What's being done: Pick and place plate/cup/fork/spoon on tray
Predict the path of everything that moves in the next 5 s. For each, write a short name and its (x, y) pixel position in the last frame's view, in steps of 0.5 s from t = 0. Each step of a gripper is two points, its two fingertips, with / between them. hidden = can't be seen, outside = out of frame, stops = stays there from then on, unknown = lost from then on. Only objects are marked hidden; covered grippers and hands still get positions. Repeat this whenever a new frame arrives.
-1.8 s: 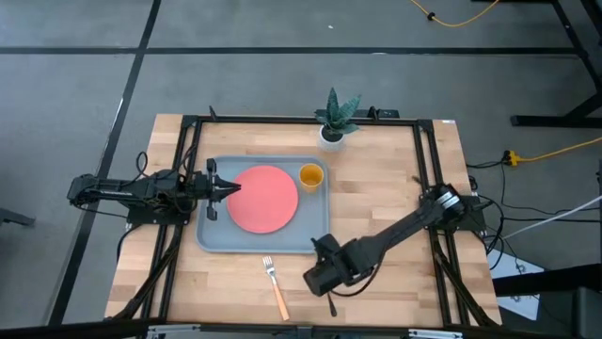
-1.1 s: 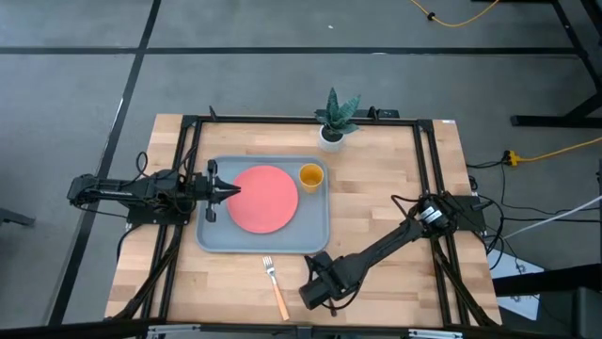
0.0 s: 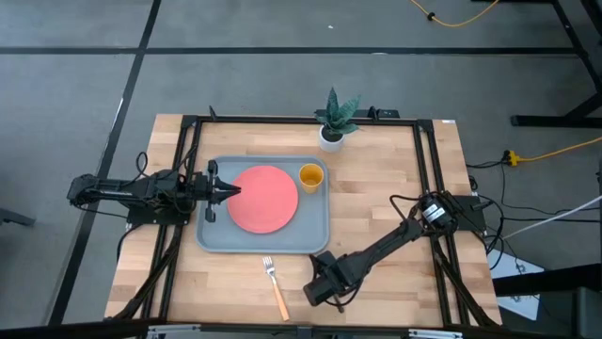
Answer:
dark metal spoon: (331, 287) (329, 279) (320, 249) (313, 219) (315, 211) (316, 217) (315, 218) stops
robot's right gripper: (331, 285)/(333, 284) (328, 281)/(329, 281) (314, 250)/(314, 250) (310, 218)/(310, 218) (316, 209)/(316, 209) (314, 218)/(314, 218) (314, 219)/(315, 219) (311, 219)/(313, 219) stops

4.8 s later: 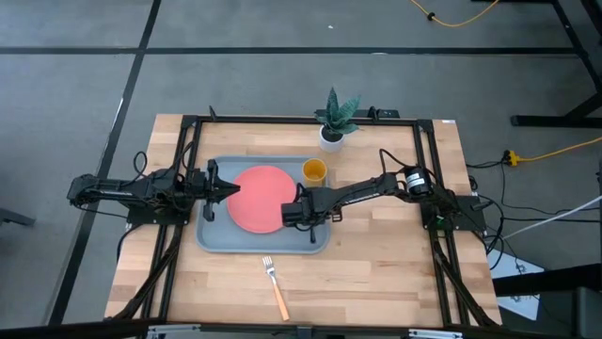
robot's right gripper: (310, 218)/(311, 218) (306, 217)/(308, 217) (306, 217)/(308, 217) (309, 217)/(311, 217) (311, 217)/(314, 217) (307, 215)/(313, 215) (287, 235)/(292, 233) (292, 244)/(296, 241) (286, 249)/(286, 248) (297, 240)/(297, 240) (346, 211)/(346, 211)

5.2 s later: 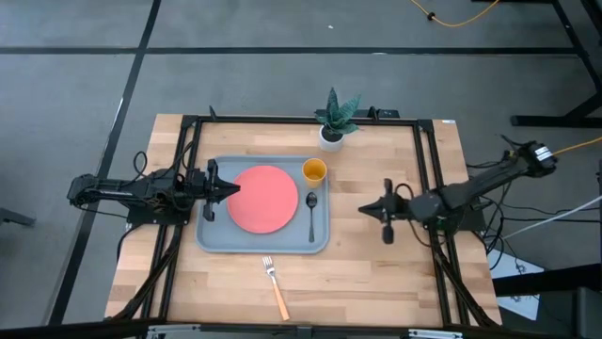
robot's left gripper: (240, 187)/(240, 189) (240, 187)/(240, 189) (240, 187)/(240, 189) (240, 187)/(240, 189) (240, 187)/(240, 189) (240, 187)/(240, 189) (240, 186)/(240, 188) (223, 183)/(222, 185) (266, 216)/(267, 217) (270, 235)/(270, 235) (267, 233)/(267, 233)
robot's right gripper: (358, 210)/(358, 210) (369, 210)/(369, 210) (369, 207)/(369, 207) (374, 207)/(374, 206) (377, 213)/(377, 213) stops

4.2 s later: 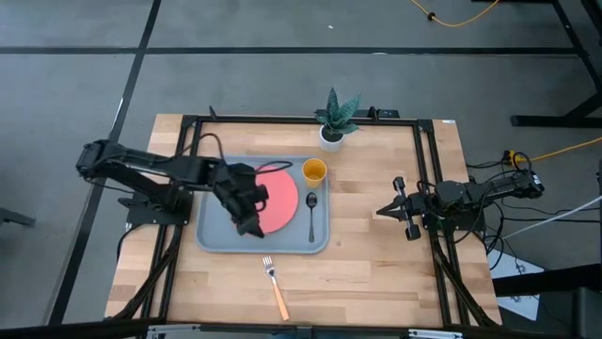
robot's left gripper: (264, 236)/(265, 237) (267, 237)/(267, 237) (269, 231)/(269, 231) (270, 242)/(272, 243) (267, 273)/(274, 274) (268, 291)/(276, 290) (272, 281)/(280, 281) (271, 293)/(280, 291) (273, 295)/(282, 294) (272, 291)/(280, 290) (270, 291)/(278, 290)

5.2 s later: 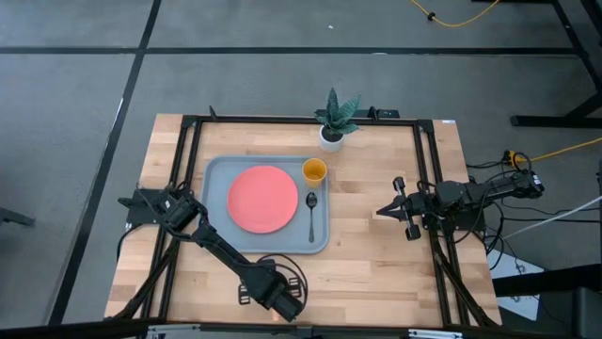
dark metal spoon: (311, 216) (313, 207) stops
fork with orange handle: (272, 288) hidden hidden hidden hidden hidden (301, 200) stops
robot's left gripper: (272, 291)/(275, 290) (280, 280)/(283, 279) (289, 281)/(291, 281) (306, 246)/(308, 246) (308, 217)/(310, 217) (304, 208)/(306, 207) stops

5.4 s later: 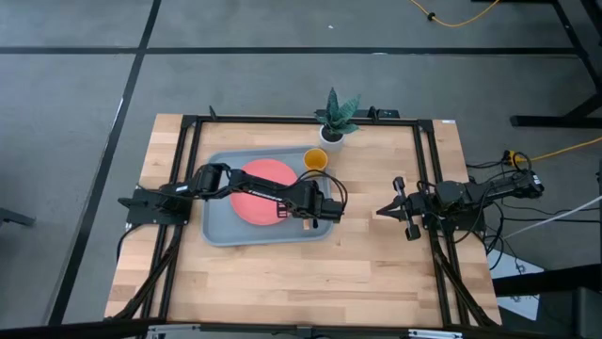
robot's left gripper: (305, 208)/(309, 208) (305, 208)/(309, 208) (305, 208)/(309, 208) (305, 208)/(309, 208) (305, 208)/(309, 208) (307, 208)/(311, 208) (307, 208)/(311, 208) (305, 206)/(313, 206) (315, 207)/(322, 206) (302, 203)/(310, 203) (278, 182)/(283, 189)

